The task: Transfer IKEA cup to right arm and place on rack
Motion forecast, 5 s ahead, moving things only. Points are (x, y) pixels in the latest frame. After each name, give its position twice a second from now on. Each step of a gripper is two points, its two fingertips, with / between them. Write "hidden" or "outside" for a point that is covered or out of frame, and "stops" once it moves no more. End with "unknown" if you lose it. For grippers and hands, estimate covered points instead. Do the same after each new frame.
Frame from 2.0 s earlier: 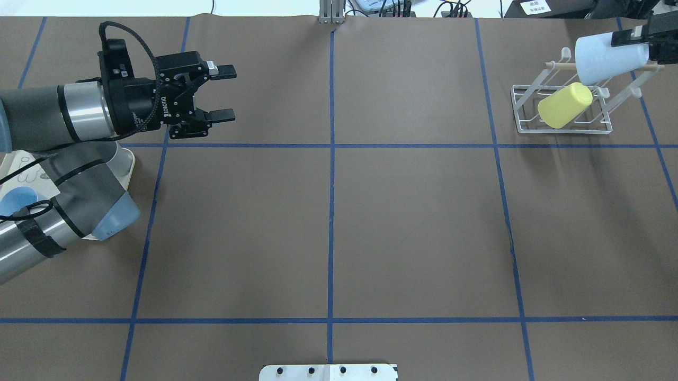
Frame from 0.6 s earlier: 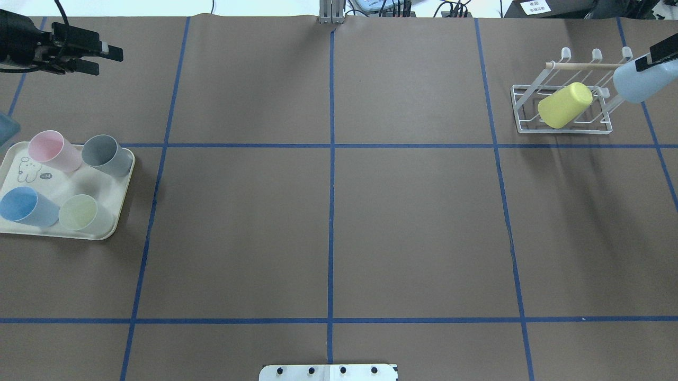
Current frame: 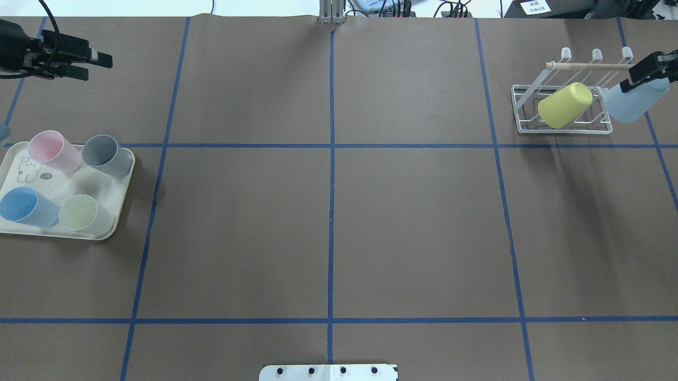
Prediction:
light blue cup: (636, 99) (629, 93) (624, 89) (620, 90) (615, 91) (612, 90) (601, 99) stops
robot's left gripper: (89, 75)/(111, 64) (87, 78)/(110, 67) (87, 79)/(109, 68) (87, 78)/(109, 67) (88, 78)/(110, 67) (88, 78)/(110, 67) (85, 79)/(107, 68) (47, 77)/(71, 73) (6, 100)/(34, 103) outside/(21, 132) outside/(13, 150)
robot's right gripper: (623, 88)/(650, 86) (615, 83)/(644, 79) (611, 79)/(640, 75) (605, 78)/(633, 74) (601, 81)/(629, 77) (596, 81)/(624, 77) (588, 73)/(626, 68) (584, 66)/(623, 63) (580, 66)/(621, 64) (572, 69)/(613, 69) (568, 74)/(608, 73)

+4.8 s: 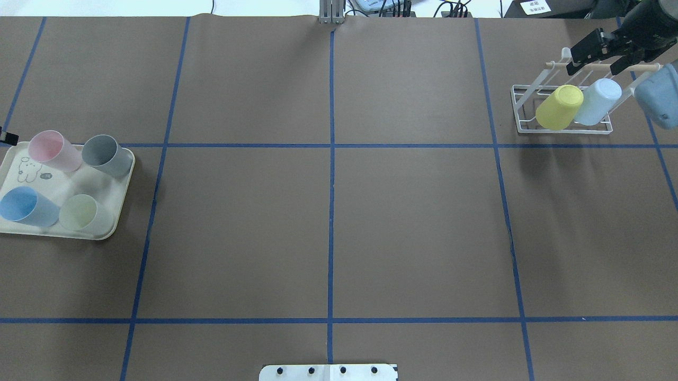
light blue cup: (29, 207) (29, 207) (29, 207) (29, 207) (29, 207) (29, 207) (30, 208) (20, 190) (22, 153) (71, 122) (157, 116)
robot's left gripper: outside/(17, 141) outside/(18, 162) outside/(10, 186) outside outside/(11, 201) outside/(18, 209) (6, 207)/(15, 208) outside/(1, 190) outside (44, 126)/(45, 126) (145, 127)/(146, 126)
robot's right gripper: (570, 72)/(610, 72) (565, 76)/(606, 75) (565, 76)/(605, 75) (565, 78)/(605, 77) (566, 79)/(606, 78) (567, 80)/(607, 79) (567, 80)/(607, 79) (563, 76)/(603, 76) (537, 77)/(578, 81) (481, 83)/(519, 98) (426, 107)/(459, 130)

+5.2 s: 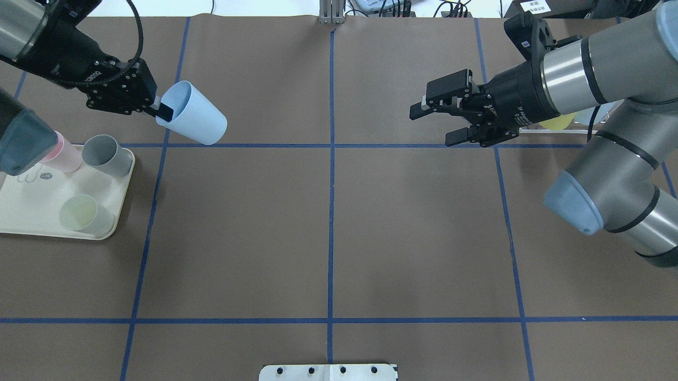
light blue cup: (192, 113) (260, 96) (308, 105) (302, 103) (302, 107) (310, 109) (317, 109) (323, 107) (351, 101) (459, 82) (580, 66)
robot's left gripper: (170, 118)/(171, 117) (243, 108)/(243, 107) (288, 122)/(289, 121) (287, 123)/(287, 122) (299, 136)/(299, 134) (304, 133)/(304, 132) (304, 135)/(303, 132) (299, 142)/(286, 109) (238, 109)/(220, 59) (187, 81)/(189, 41) (156, 65)/(165, 29)
robot's right gripper: (413, 116)/(445, 140) (390, 118)/(420, 147) (357, 113)/(388, 147) (325, 99)/(348, 141) (328, 77)/(340, 127) (326, 82)/(337, 131) (327, 93)/(334, 128) (332, 91)/(338, 125) (390, 87)/(395, 114) (495, 66)/(504, 83) (604, 44)/(625, 52)

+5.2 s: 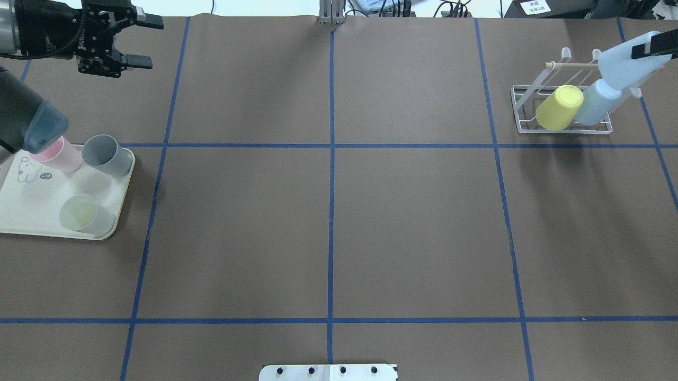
light blue cup: (631, 60) (660, 79) (661, 80) (656, 83) (649, 86) (636, 98) (629, 105) stops
robot's left gripper: (152, 62)/(162, 25) (151, 60)/(161, 24) (150, 59)/(161, 24) (150, 59)/(161, 24) (150, 59)/(160, 24) (148, 59)/(159, 25) (106, 60)/(122, 37) (42, 60)/(65, 53) (8, 69)/(39, 73) outside/(26, 110) (14, 131)/(41, 136)
robot's right gripper: (634, 54)/(659, 55) (667, 72)/outside (661, 74)/outside (651, 73)/outside (644, 80)/(672, 76) (633, 84)/(671, 78) (624, 74)/(664, 69) (604, 72)/(643, 73) (589, 78)/(626, 81) (582, 82)/(619, 85) (583, 85)/(619, 88)

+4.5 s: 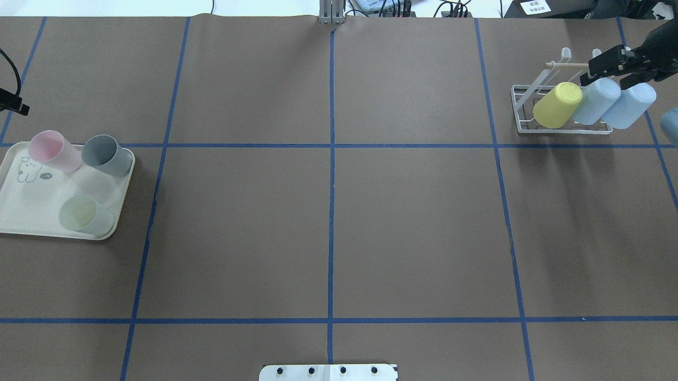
pink cup: (55, 151) (55, 151) (55, 151) (54, 150) (53, 124) (88, 80) (217, 86) (305, 84) (343, 86) (364, 88) (364, 84)
robot's left gripper: outside/(27, 110) (14, 131)/(41, 136) (21, 142)/(43, 146) (43, 153)/(44, 153) (18, 118)/(19, 118) (61, 85)/(62, 85) (196, 95)/(197, 95) (292, 98)/(293, 97) (330, 102)/(331, 101) (354, 109)/(355, 108) (354, 106)/(354, 105)
robot's right gripper: (582, 82)/(619, 85) (583, 85)/(619, 88) (583, 86)/(620, 89) (582, 85)/(618, 87) (578, 77)/(616, 82) (560, 65)/(596, 76) (513, 67)/(542, 87) (485, 70)/(511, 93) (449, 68)/(475, 97) (429, 57)/(443, 100) (411, 61)/(411, 114)

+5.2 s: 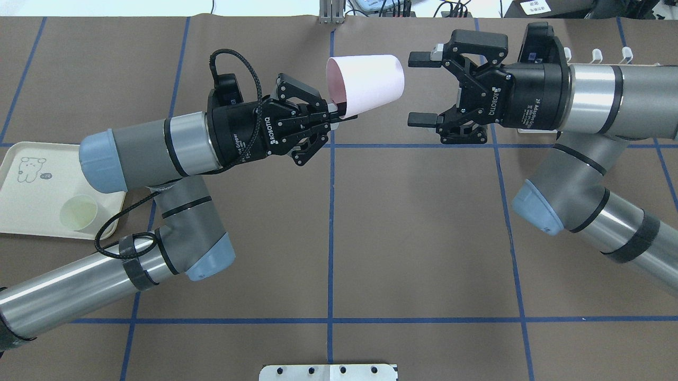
pink cup: (364, 85) (376, 106) (379, 112) (381, 115) (386, 116) (425, 86) (482, 59) (546, 27) (579, 21) (589, 19) (584, 26)
robot's left gripper: (356, 110)/(356, 108) (366, 133)/(366, 131) (369, 139)/(369, 137) (371, 146)/(370, 136) (351, 153)/(343, 107) (301, 126)/(289, 78) (277, 107)/(268, 63) (272, 111)/(269, 70) (272, 110)/(271, 71) stops
robot's right gripper: (409, 62)/(409, 117) (405, 71)/(403, 125) (400, 80)/(398, 134) (392, 90)/(390, 129) (396, 89)/(393, 127) (437, 61)/(436, 90) (502, 31)/(508, 50) (547, 10)/(563, 20) (579, 5)/(601, 7) (584, 5)/(610, 4) (575, 15)/(602, 13)

